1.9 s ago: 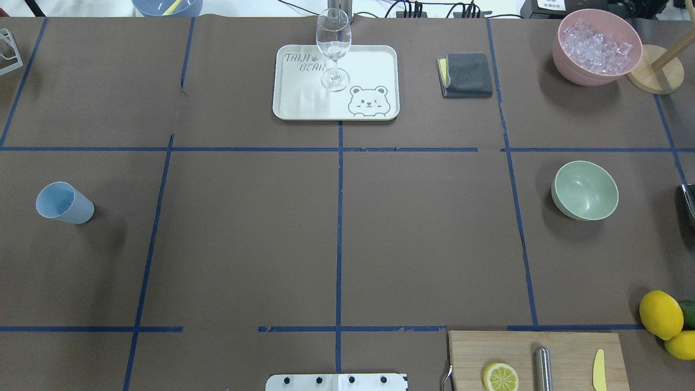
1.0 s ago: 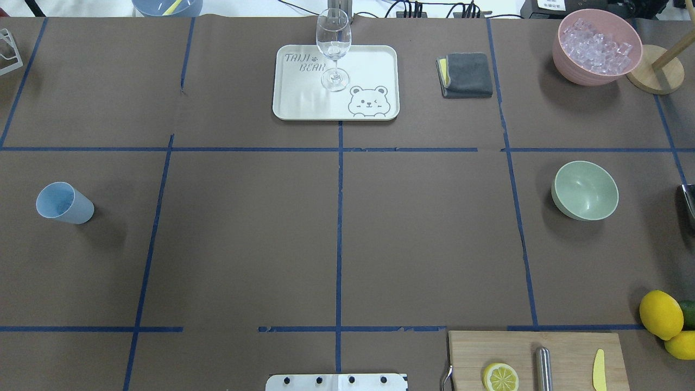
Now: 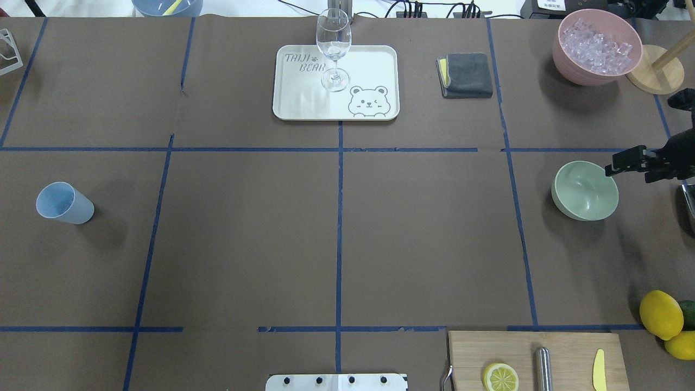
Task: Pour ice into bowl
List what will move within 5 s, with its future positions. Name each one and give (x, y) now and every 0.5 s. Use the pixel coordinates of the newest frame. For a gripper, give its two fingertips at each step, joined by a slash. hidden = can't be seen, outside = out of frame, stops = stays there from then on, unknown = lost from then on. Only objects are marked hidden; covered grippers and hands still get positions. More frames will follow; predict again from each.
green bowl: (584, 191) (584, 191) (584, 191) (581, 192) (565, 191) (491, 171) (368, 179) (285, 194) (249, 201) stops
robot's left gripper: outside outside outside outside outside/(0, 171) outside/(5, 183) outside/(36, 201) (17, 222)/(63, 220) (29, 221)/(74, 219) (41, 218)/(85, 216) (47, 212)/(91, 210)
robot's right gripper: (610, 171)/(647, 177) (595, 193)/(633, 199) (596, 198)/(631, 204) (594, 197)/(603, 198) (586, 196)/(587, 197) (511, 181)/(512, 181) (387, 192)/(389, 193) (313, 204)/(315, 205) (280, 210)/(282, 210) (271, 211)/(284, 214) (253, 198)/(293, 209)

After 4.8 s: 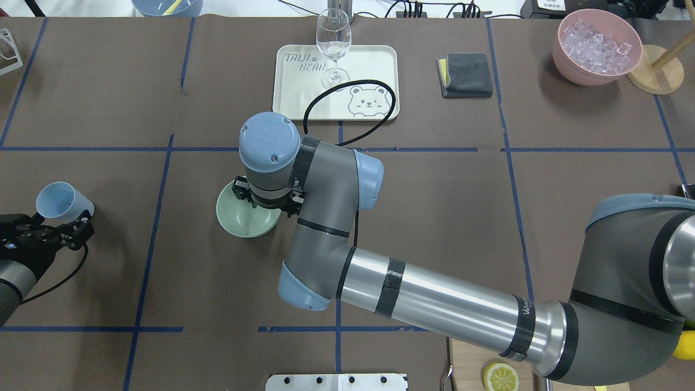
light blue cup: (65, 203) (65, 203) (65, 203) (63, 203) (77, 186) (92, 168) (113, 154) (141, 150) (159, 152) (173, 157) (179, 160)
cluster of clear ice cubes: hidden hidden hidden hidden hidden hidden (116, 158) (143, 154) (159, 156) hidden hidden
robot's left gripper: (43, 215)/(87, 213) (54, 211)/(96, 208) (52, 211)/(94, 208) (54, 209)/(92, 206) (60, 191)/(92, 191) (71, 170)/(105, 174) (108, 154)/(142, 164) (132, 148)/(164, 163) (139, 141)/(171, 157) (156, 152)/(184, 168) (161, 147)/(180, 164)
robot's right gripper: (260, 205)/(287, 213) (258, 191)/(298, 203) (271, 189)/(312, 200) (309, 194)/(351, 203) (348, 198)/(389, 205) (368, 203)/(409, 210) (378, 206)/(420, 212) stops

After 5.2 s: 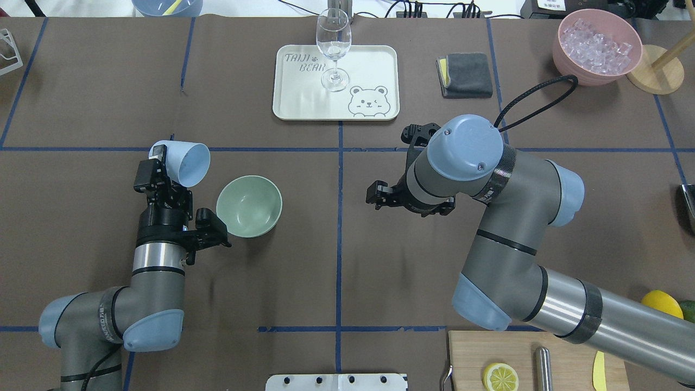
light blue cup: (181, 162) (178, 160) (175, 158) (175, 156) (176, 157) (176, 153) (189, 158) (190, 167) (164, 167) (95, 162) (49, 162)
cluster of clear ice cubes: hidden hidden (206, 175) (249, 212) stops
robot's left gripper: (162, 146)/(178, 163) (164, 144)/(171, 161) (164, 141)/(165, 157) (165, 139)/(163, 155) (167, 141)/(164, 156) (165, 136)/(166, 153) (174, 137)/(180, 158) (183, 149)/(193, 174) (144, 154)/(168, 179) (75, 156)/(110, 173) (44, 164)/(77, 172)
robot's right gripper: (378, 205)/(420, 212) (375, 204)/(418, 211) (375, 204)/(418, 211) (375, 203)/(417, 211) (374, 203)/(416, 211) (373, 203)/(415, 212) (372, 204)/(414, 213) (368, 203)/(411, 211) (358, 205)/(401, 214) (335, 213)/(379, 223) (278, 206)/(319, 218)

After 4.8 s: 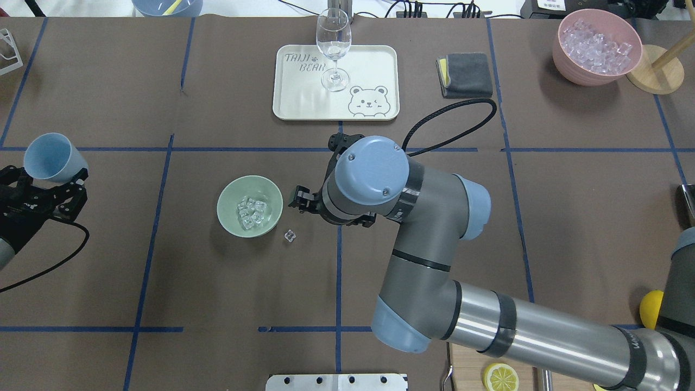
green bowl: (250, 206) (250, 206) (249, 206) (241, 197) (232, 189) (266, 170) (310, 155) (363, 159) (385, 157) (396, 153) (405, 152)
light blue cup: (55, 160) (43, 165) (46, 172) (49, 176) (52, 181) (52, 180) (53, 179) (56, 183) (60, 193) (63, 200) (64, 200)
cluster of clear ice cubes: (252, 212) (252, 212) (251, 211) (243, 204) (235, 196) (270, 177) (314, 163) (364, 166) (385, 166) (396, 162) (405, 161)
robot's left gripper: (50, 159)/(85, 171) (38, 167)/(71, 175) (43, 175)/(74, 183) (46, 180)/(77, 188) (50, 185)/(80, 192) (49, 189)/(77, 191) (52, 185)/(80, 186) (55, 189)/(83, 190) (55, 199)/(89, 202) (43, 206)/(83, 211) (39, 228)/(78, 237)
robot's right gripper: (304, 209)/(346, 220) (259, 205)/(300, 217) (255, 204)/(292, 216) (271, 210)/(277, 212) (264, 202)/(265, 202) (287, 176)/(289, 177) (345, 164)/(347, 164) (396, 169)/(398, 170) (416, 166)/(418, 167) (428, 161)/(430, 162) (433, 159)/(435, 159)

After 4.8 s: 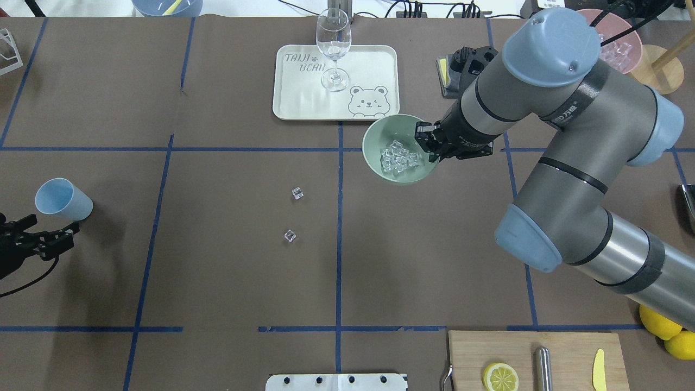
green bowl: (401, 150) (421, 160) (485, 192) (567, 201) (606, 207) (613, 212) stops
cluster of clear ice cubes: (401, 159) (419, 169) (480, 199) (557, 208) (592, 214) (597, 218) stops
robot's left gripper: (37, 218)/(77, 226) (43, 232)/(84, 242) (29, 177)/(73, 193) (20, 122)/(67, 142) outside/(35, 120) outside outside outside outside outside outside
robot's right gripper: (432, 158)/(434, 159) (447, 164)/(449, 164) (513, 195)/(515, 195) (601, 201)/(603, 201) (634, 205)/(636, 205) (631, 207)/(644, 206) (652, 190)/(693, 184) outside outside outside outside

